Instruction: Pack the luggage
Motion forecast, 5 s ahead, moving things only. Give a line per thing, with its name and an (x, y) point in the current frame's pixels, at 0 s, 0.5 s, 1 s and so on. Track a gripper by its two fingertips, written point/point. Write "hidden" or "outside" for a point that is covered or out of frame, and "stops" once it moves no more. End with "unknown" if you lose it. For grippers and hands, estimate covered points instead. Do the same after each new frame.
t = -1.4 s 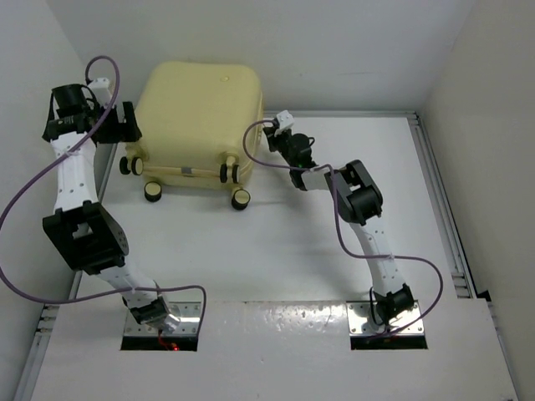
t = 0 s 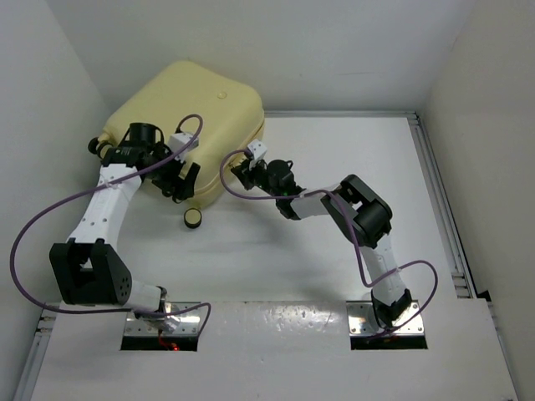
pale yellow wheeled suitcase: (186, 136) (186, 136) (188, 137) (207, 150) (226, 164) (224, 159) (223, 150) (216, 136) (212, 129) (212, 126) (202, 128)
robot's left gripper: (170, 178)/(192, 193) (172, 180)/(190, 192) (182, 188)/(193, 197) (193, 198)/(202, 211) (188, 216)/(194, 231) (173, 214)/(179, 227) (152, 188)/(161, 199) (149, 168)/(160, 180) (149, 168)/(161, 179) (140, 167)/(160, 178) (101, 119)/(133, 130)
robot's right gripper: (233, 168)/(233, 168) (235, 166)/(235, 166) (240, 166)/(240, 166) (255, 179)/(255, 179) (267, 207)/(267, 207) (298, 196)/(298, 196) (303, 180)/(303, 180) (297, 143)/(297, 143) (285, 115)/(285, 115) (279, 108)/(279, 108) (274, 123)/(274, 123)

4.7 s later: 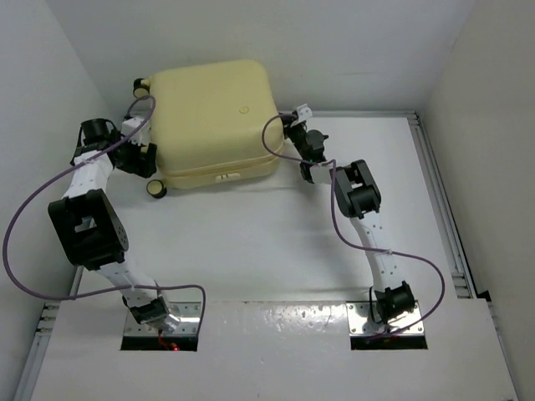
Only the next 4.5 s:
pale yellow wheeled suitcase: (212, 125) (197, 130) (183, 135) (173, 137) (163, 139) (165, 136) (167, 135) (165, 142) (164, 150) (166, 140)
robot's left gripper: (131, 159)/(155, 168) (93, 114)/(128, 128) (120, 152)/(147, 172) (198, 181)/(205, 202) (230, 184)/(238, 198) (220, 183)/(230, 194) (222, 183)/(227, 189) (203, 204)/(204, 206) (175, 226)/(175, 229) (180, 210)/(180, 214)
robot's right gripper: (279, 113)/(279, 113) (269, 129)/(269, 129) (220, 177)/(220, 177) (243, 156)/(243, 156) (244, 159)/(244, 159) (245, 157)/(245, 157) (249, 154)/(249, 154) (244, 166)/(244, 166) (253, 176)/(253, 176) (250, 152)/(250, 152)

